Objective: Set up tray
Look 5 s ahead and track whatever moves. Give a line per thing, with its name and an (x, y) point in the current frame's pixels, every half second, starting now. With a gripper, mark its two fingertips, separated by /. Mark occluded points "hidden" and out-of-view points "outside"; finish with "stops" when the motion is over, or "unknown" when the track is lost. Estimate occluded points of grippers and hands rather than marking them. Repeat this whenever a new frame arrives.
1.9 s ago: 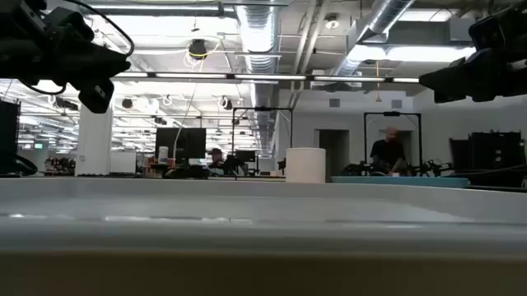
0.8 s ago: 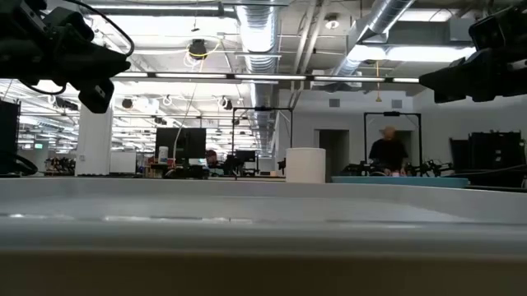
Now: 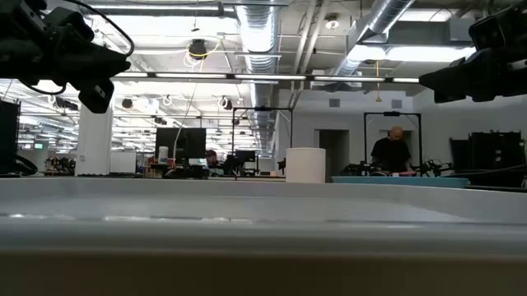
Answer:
robot's right gripper: (420, 83)/(419, 83) (420, 83)/(419, 83) (420, 83)/(419, 83) (420, 83)/(420, 83) (408, 49)/(408, 49) (387, 34)/(387, 35) (320, 44)/(320, 45) (320, 94)/(320, 94) (306, 134)/(310, 134) (295, 134)/(298, 133) (296, 162)/(298, 160)

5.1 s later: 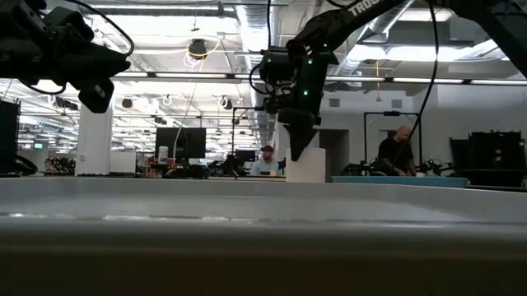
white mug: (306, 169) (301, 168) (306, 146) (344, 107) (369, 138) (376, 154) (365, 155) (363, 157) (365, 160) stops
robot's right gripper: (293, 160)/(295, 158) (295, 157)/(295, 157) (299, 127)/(300, 127) (333, 71)/(333, 71) (344, 116)/(344, 116) (352, 133)/(353, 133) (339, 129)/(340, 130) (354, 147)/(355, 148) (341, 146)/(348, 148) (327, 130)/(334, 133) (340, 92)/(347, 93)

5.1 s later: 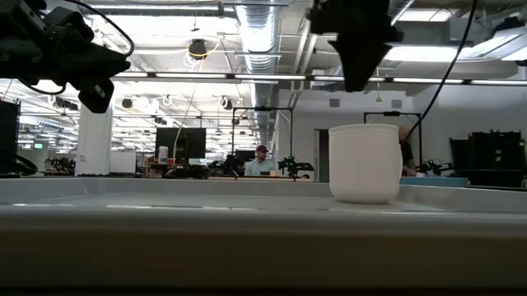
blue plate: (400, 183) (400, 183) (400, 183) (400, 183) (400, 183) (400, 183) (400, 183) (400, 183) (398, 182) (383, 166) (346, 108)
robot's right gripper: (351, 94)/(359, 93) (353, 27)/(366, 32) (418, 65)/(432, 75) (438, 123)/(445, 126) (444, 145)/(437, 146) (417, 157)/(411, 158) (417, 168)/(409, 168) (413, 177)/(405, 176) (410, 190)/(405, 189) (404, 171)/(404, 170) (361, 100)/(361, 100)

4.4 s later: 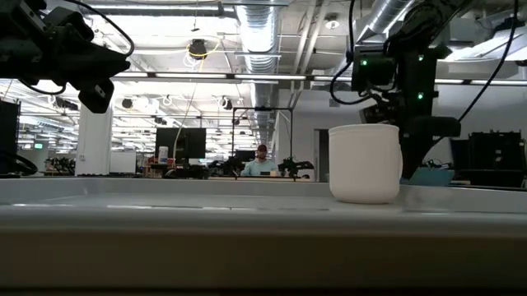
blue plate: (390, 178) (353, 119) (316, 61) (294, 38) (291, 25) (305, 74) (350, 111) (368, 147) (385, 183) stops
robot's right gripper: (405, 178)/(404, 178) (369, 116)/(369, 116) (347, 36)/(347, 36) outside outside (438, 7)/(438, 7) (496, 71)/(496, 71) outside outside/(521, 95) outside/(475, 9) outside

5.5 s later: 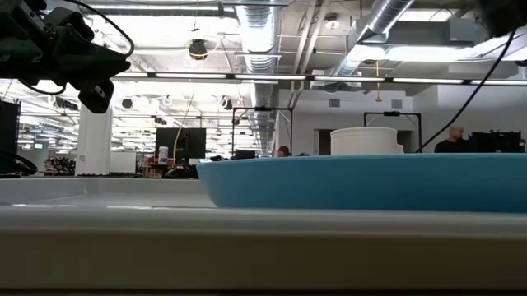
pink bowl: hidden hidden hidden hidden hidden hidden hidden hidden (525, 81) (475, 68) (425, 56)

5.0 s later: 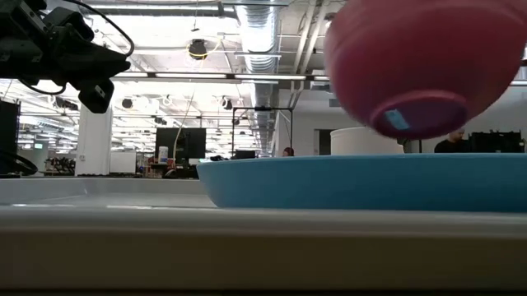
pink bowl: (425, 56) (422, 76) (420, 97) (410, 122) (424, 127) (431, 127) stops
robot's right gripper: outside outside outside (513, 67)/(501, 71) outside outside outside outside outside outside outside

